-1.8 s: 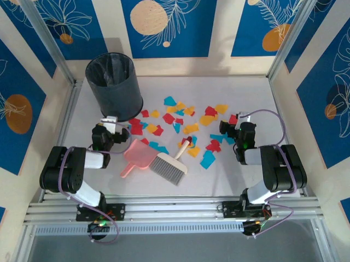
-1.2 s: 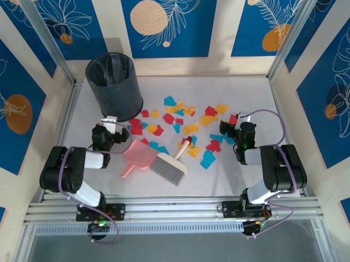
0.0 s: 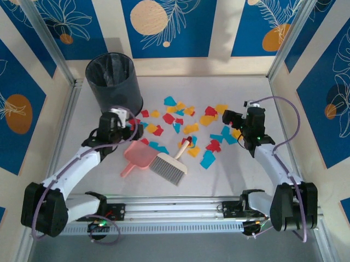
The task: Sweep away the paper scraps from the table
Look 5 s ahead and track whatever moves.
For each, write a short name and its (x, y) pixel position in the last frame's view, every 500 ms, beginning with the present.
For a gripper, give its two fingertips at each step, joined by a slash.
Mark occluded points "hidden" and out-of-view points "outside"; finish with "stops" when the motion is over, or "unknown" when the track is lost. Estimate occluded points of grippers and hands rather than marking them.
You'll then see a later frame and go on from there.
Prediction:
cream hand brush: (171, 163) (171, 163) (171, 163) (171, 163) (170, 162) (174, 158) (177, 156) (180, 155) (183, 151) (193, 142) (201, 141)
robot's left gripper: (122, 125)/(140, 127) (162, 142)/(173, 148) (176, 148)/(182, 153) (177, 154)/(182, 158) (178, 155)/(180, 156) (182, 148)/(184, 150) (186, 144)/(188, 146) (187, 144)/(189, 146) (187, 143)/(190, 146) (168, 145)/(176, 151) (152, 152)/(159, 155)
robot's right gripper: (228, 112)/(246, 117) (215, 127)/(232, 130) (215, 127)/(232, 131) (215, 128)/(232, 132) (214, 129)/(231, 132) (208, 131)/(217, 135) (194, 131)/(200, 134) (187, 133)/(192, 135) (187, 133)/(190, 134) (201, 122)/(203, 123) (212, 120)/(215, 121)

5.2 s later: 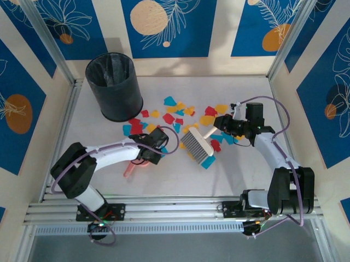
cream hand brush: (202, 142) (202, 143) (208, 141) (214, 139) (216, 140) (218, 140) (218, 140) (217, 141) (217, 141) (217, 141) (213, 144)
pink dustpan: (139, 155) (139, 154) (143, 148) (156, 141) (173, 136) (180, 134) (179, 134) (178, 133) (178, 133) (178, 133) (174, 131)
robot's left gripper: (151, 153)/(156, 156) (152, 156)/(153, 157) (151, 151)/(152, 151) (171, 139)/(172, 140) (187, 138)/(187, 139) (189, 139)/(192, 142) (185, 134)/(191, 142) (162, 136)/(172, 146) (162, 137)/(171, 148) (163, 140)/(169, 148) (164, 142)/(167, 145)
robot's right gripper: (212, 122)/(215, 124) (212, 124)/(215, 125) (219, 122)/(221, 124) (230, 121)/(232, 123) (232, 123)/(234, 125) stops

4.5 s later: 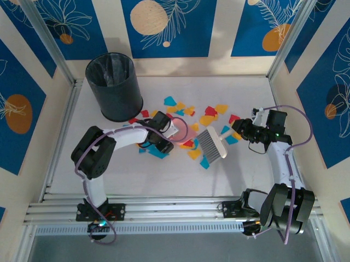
cream hand brush: (217, 141) (213, 144) (209, 147) (204, 149) (209, 144) (215, 140) (227, 139) (232, 141) (229, 142) (222, 140) (214, 140)
pink dustpan: (178, 133) (174, 131) (170, 129) (163, 133) (164, 138) (169, 145) (174, 150) (179, 153) (183, 153) (187, 152) (191, 150)
red paper scrap: hidden hidden (214, 146) (214, 146) (216, 144) (218, 140) (218, 140) (218, 140) (214, 140) (206, 140) (198, 139)
yellow paper scrap: (194, 154) (194, 154) (194, 154) hidden (196, 151) (201, 145) (201, 145) (201, 145) (200, 144) (199, 142) (195, 140)
blue paper scrap: hidden hidden (217, 138) (217, 138) (217, 137) (219, 131) (220, 131) (220, 131) (218, 130) (213, 128) (207, 129)
robot's left gripper: (163, 140)/(169, 148) (164, 142)/(167, 145) (156, 138)/(159, 141) (146, 144)/(149, 147) (146, 148)/(149, 151) (152, 155)/(154, 158) (157, 160)/(160, 163) (162, 160)/(164, 164) (167, 160)/(169, 164) (171, 158)/(173, 161) (175, 155)/(177, 158)
robot's right gripper: (231, 125)/(234, 127) (231, 125)/(233, 127) (223, 127)/(226, 129) (213, 129)/(216, 131) (219, 126)/(222, 127) (222, 119)/(226, 120) (235, 120)/(239, 121) (241, 126)/(246, 127) (237, 127)/(242, 128) (229, 125)/(233, 126) (218, 124)/(222, 124)

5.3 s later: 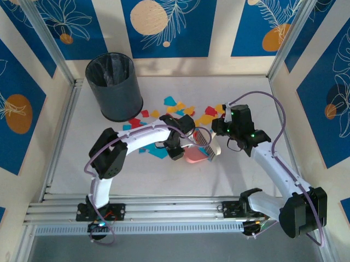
cream hand brush: (210, 141) (215, 137) (217, 136) (219, 135) (209, 136) (211, 133) (215, 129) (211, 128) (205, 132) (208, 134) (214, 135)
pink dustpan: (191, 148) (186, 150) (185, 148) (183, 147) (186, 144) (186, 142) (185, 142) (184, 141) (183, 140) (182, 133) (180, 124)
large blue paper scrap: (206, 153) (207, 154) (206, 154) (206, 154) (205, 151) (201, 157) stops
red paper scrap: (194, 138) (195, 139) (194, 138) (194, 138) (192, 133) (188, 129) (187, 129) (186, 128) hidden hidden hidden
blue paper scrap: hidden (200, 132) (201, 132) (202, 132) (197, 137) (195, 131) (195, 131) (193, 131) (191, 132) (189, 126) (187, 119)
robot's left gripper: (175, 154)/(177, 157) (170, 155)/(172, 159) (164, 156)/(166, 159) (165, 154)/(167, 157) (170, 151)/(172, 154) (170, 149)/(173, 153) (168, 149)/(171, 153) (168, 149)/(170, 152) (167, 147)/(170, 150) (167, 146)/(169, 149) (164, 140)/(166, 144)
robot's right gripper: (214, 122)/(218, 122) (220, 120)/(224, 121) (226, 122)/(231, 122) (222, 118)/(226, 119) (212, 119)/(216, 119) (212, 115)/(217, 115) (218, 110)/(223, 110) (211, 110)/(216, 110) (203, 115)/(207, 114) (206, 114)/(210, 113) (223, 112)/(228, 112)

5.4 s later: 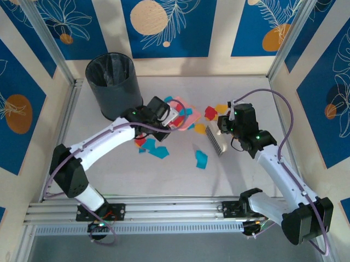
cream hand brush: (218, 135) (217, 136) (218, 136) (217, 136) (217, 136) (217, 136) (218, 136) (218, 136) (216, 136) (210, 138) (203, 147)
pink dustpan: (178, 116) (162, 94) (143, 73) (132, 64) (124, 62) (122, 63) (120, 64) (118, 64) (116, 62) (116, 63) (121, 82)
red paper scrap: (177, 120) (161, 97) (144, 75) (131, 68) (120, 66) hidden hidden hidden hidden hidden hidden
blue paper scrap: (185, 112) (169, 89) (150, 67) (135, 60) (123, 60) (119, 63) (118, 65) hidden hidden hidden hidden
robot's left gripper: (163, 129)/(166, 132) (157, 107)/(161, 109) (142, 93)/(146, 93) (135, 85)/(138, 83) (127, 83)/(130, 80) (128, 82)/(129, 79) (128, 79)/(128, 75) (127, 77)/(126, 73) (126, 76)/(125, 72) (125, 82)/(126, 79) (124, 103)/(127, 102)
robot's right gripper: (221, 119)/(226, 119) (219, 119)/(224, 119) (221, 119)/(226, 119) (221, 119)/(226, 119) (221, 118)/(225, 118) (221, 118)/(226, 118) (222, 118)/(226, 118) (222, 118)/(226, 118) (222, 118)/(226, 118) (214, 118)/(218, 118) (203, 132)/(207, 131)

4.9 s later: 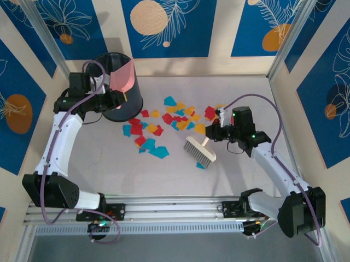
cream hand brush: (203, 147) (205, 146) (217, 135) (226, 130) (238, 126) (247, 125) (242, 124) (230, 128) (224, 133) (223, 136) (224, 137)
pink dustpan: (119, 80) (128, 91) (141, 100) (150, 104) (153, 108) (155, 112) (158, 115) (162, 121) (171, 135) (177, 142) (181, 146)
large blue paper scrap: (201, 159) (203, 158) (214, 147) (222, 142) (223, 141) (223, 141) (223, 141) (219, 142) (211, 144) (208, 146) (208, 146)
red paper scrap: (235, 120) hidden hidden hidden hidden (235, 120) (233, 120) (222, 120) (214, 122) stops
yellow paper scrap: hidden hidden hidden (237, 134) hidden (237, 134) (235, 134) (225, 134) (215, 136) (213, 137) (213, 137)
robot's left gripper: (123, 101)/(126, 99) (127, 111)/(130, 110) (135, 118)/(139, 119) (139, 121)/(143, 122) (142, 124)/(146, 126) (143, 126)/(146, 129) (144, 128)/(148, 130) (148, 133)/(151, 136) (155, 144)/(158, 147) (159, 153)/(161, 156) (163, 157)/(165, 161)
robot's right gripper: (205, 129)/(208, 129) (206, 129)/(210, 128) (221, 118)/(225, 117) (228, 112)/(232, 112) (245, 111)/(250, 112) (254, 115)/(258, 116) (245, 111)/(250, 112) (227, 114)/(232, 114) (219, 117)/(224, 117) (228, 116)/(233, 116) (227, 122)/(232, 122)

